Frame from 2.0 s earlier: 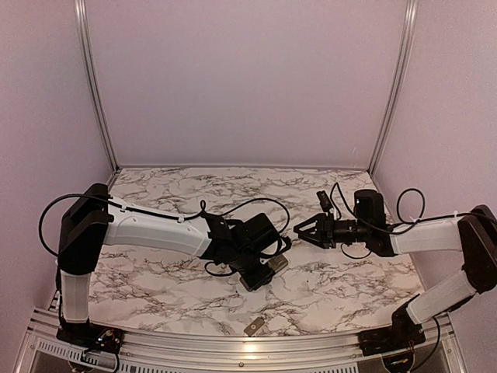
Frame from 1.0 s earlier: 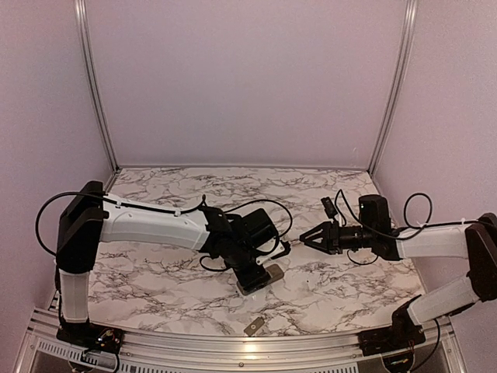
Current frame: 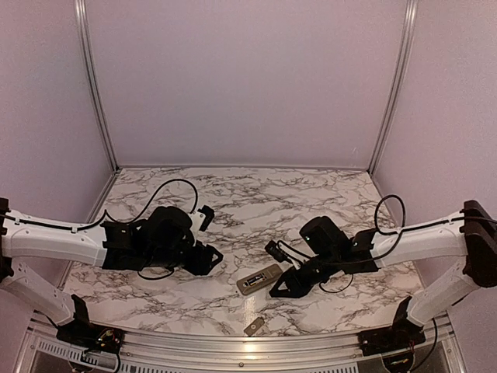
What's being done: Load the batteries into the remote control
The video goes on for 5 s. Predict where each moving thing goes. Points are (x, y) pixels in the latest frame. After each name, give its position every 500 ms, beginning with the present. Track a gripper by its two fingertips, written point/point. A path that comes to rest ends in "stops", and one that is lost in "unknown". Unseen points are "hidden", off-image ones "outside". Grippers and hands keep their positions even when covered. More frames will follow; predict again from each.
grey battery cover: (254, 326) (254, 326) (254, 326) (256, 316) (255, 295) (255, 293) (253, 296) (252, 299) (251, 301) (253, 288) (257, 286)
robot's left gripper: (207, 251)/(222, 258) (202, 253)/(219, 260) (202, 253)/(219, 260) (199, 248)/(222, 260) (221, 258)/(228, 285) (244, 298)/(240, 316) (244, 294)/(241, 307) (246, 299)/(245, 305) (248, 301)/(248, 302) (246, 289)/(245, 289) (251, 281)/(250, 282)
robot's right gripper: (271, 295)/(273, 293) (258, 315)/(261, 312) (258, 322)/(262, 318) (261, 317)/(261, 317) (259, 282)/(260, 282) (258, 288)/(258, 288) (257, 291)/(257, 291) (256, 292)/(256, 292) (255, 294)/(259, 291) (273, 260)/(275, 253) (264, 286)/(263, 277)

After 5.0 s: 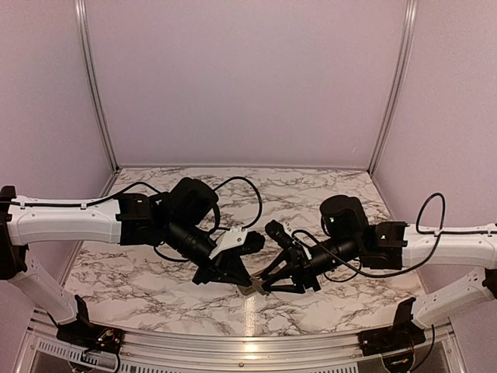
grey battery cover: (258, 286) (258, 287) (256, 283) (256, 280) (265, 256) (284, 213) (287, 204) (286, 204) (285, 204) (283, 206) (279, 211)
robot's left gripper: (250, 282)/(250, 283) (248, 284)/(248, 284) (247, 280)/(247, 281) (247, 277)/(247, 277) (239, 235)/(240, 262) (219, 200)/(240, 210) (258, 209)/(277, 219) (268, 209)/(283, 215) (273, 208)/(287, 214) (276, 210)/(288, 216) (280, 209)/(286, 212)
robot's right gripper: (263, 287)/(262, 278) (261, 288)/(260, 280) (257, 284)/(257, 280) (256, 278)/(256, 278) (266, 254)/(266, 254) (288, 208)/(288, 208) (291, 200)/(291, 200) stops

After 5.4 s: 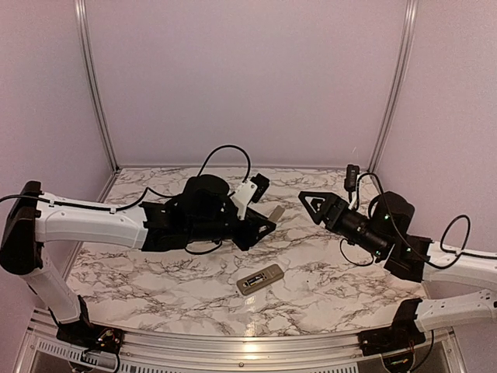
grey battery cover: (275, 216) (256, 255) (249, 277) (253, 279) stops
robot's left gripper: (268, 222)/(274, 227) (250, 257)/(254, 263) (245, 274)/(248, 280) (246, 275)/(249, 282) (247, 276)/(250, 283) (248, 278)/(252, 284) (249, 279)/(252, 285) (247, 277)/(251, 283) (248, 278)/(252, 283) (246, 277)/(253, 285) (243, 272)/(256, 287)
robot's right gripper: (300, 194)/(312, 201) (291, 231)/(307, 231) (288, 253)/(298, 255) (283, 259)/(290, 261) (281, 262)/(287, 264) (280, 262)/(285, 265) (279, 264)/(284, 266) (279, 264)/(283, 267) (277, 263)/(280, 265) stops

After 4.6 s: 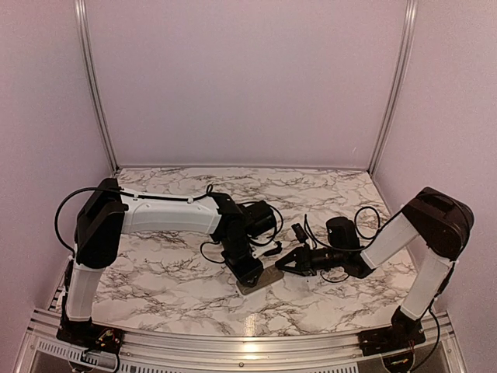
white and grey remote control: (260, 279) (260, 279) (260, 279) (260, 279) (260, 279) (260, 279) (260, 279) (260, 279) (260, 279) (258, 273) (255, 266)
grey battery cover: (255, 280) (255, 280) (255, 280) (255, 280) (255, 280) (255, 280) (255, 280) (255, 280) (255, 280) (253, 274) (250, 267)
robot's left gripper: (245, 276)/(253, 285) (243, 268)/(256, 283) (238, 260)/(250, 272) (239, 264)/(250, 276) (241, 271)/(250, 281) (235, 273)/(245, 284) (234, 268)/(247, 282) (241, 246)/(258, 266) (245, 271)/(257, 290) (249, 277)/(256, 289) (244, 267)/(252, 277)
robot's right gripper: (276, 264)/(279, 266) (277, 262)/(280, 264) (278, 261)/(281, 263) (278, 262)/(281, 263) (274, 260)/(275, 260) (269, 265)/(269, 265) (274, 256)/(275, 257) (289, 233)/(294, 233) (321, 216)/(331, 213) (319, 222)/(332, 220) (307, 229)/(319, 226)

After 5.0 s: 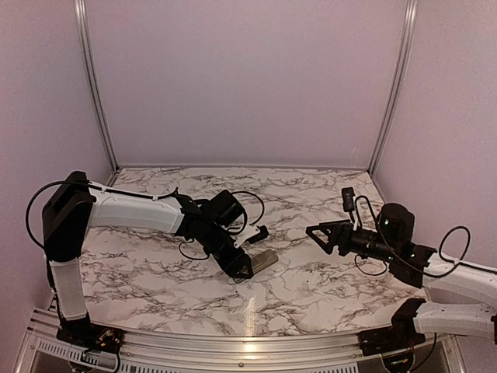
white and grey remote control: (255, 266) (269, 230) (267, 227) (264, 225) (261, 224) (259, 233) (259, 256) (253, 268) (248, 272) (246, 272) (242, 271)
grey battery cover: (250, 267) (263, 231) (261, 229) (259, 227) (257, 225) hidden hidden hidden hidden hidden hidden
robot's left gripper: (244, 267)/(252, 277) (261, 235)/(264, 243) (261, 234)/(261, 242) (259, 234)/(259, 240) (231, 203)/(240, 213) (196, 196)/(220, 197) (187, 216)/(211, 216) (183, 219)/(205, 219) (176, 218)/(197, 218) stops
robot's right gripper: (307, 229)/(319, 226) (289, 219)/(291, 211) (272, 220)/(270, 214) (269, 218)/(267, 214) (265, 205)/(268, 205) (255, 229)/(266, 232) (251, 246)/(265, 248) (240, 255)/(255, 259) (239, 261)/(255, 264) (241, 259)/(257, 263) (236, 259)/(263, 266)

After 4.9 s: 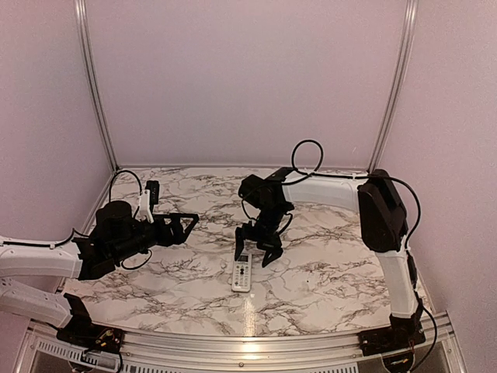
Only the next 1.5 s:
robot's left gripper: (177, 217)/(197, 216) (179, 210)/(201, 211) (181, 176)/(208, 176) (175, 211)/(201, 210)
robot's right gripper: (237, 259)/(263, 265) (237, 242)/(266, 249) (277, 200)/(299, 204) (306, 215)/(326, 211)

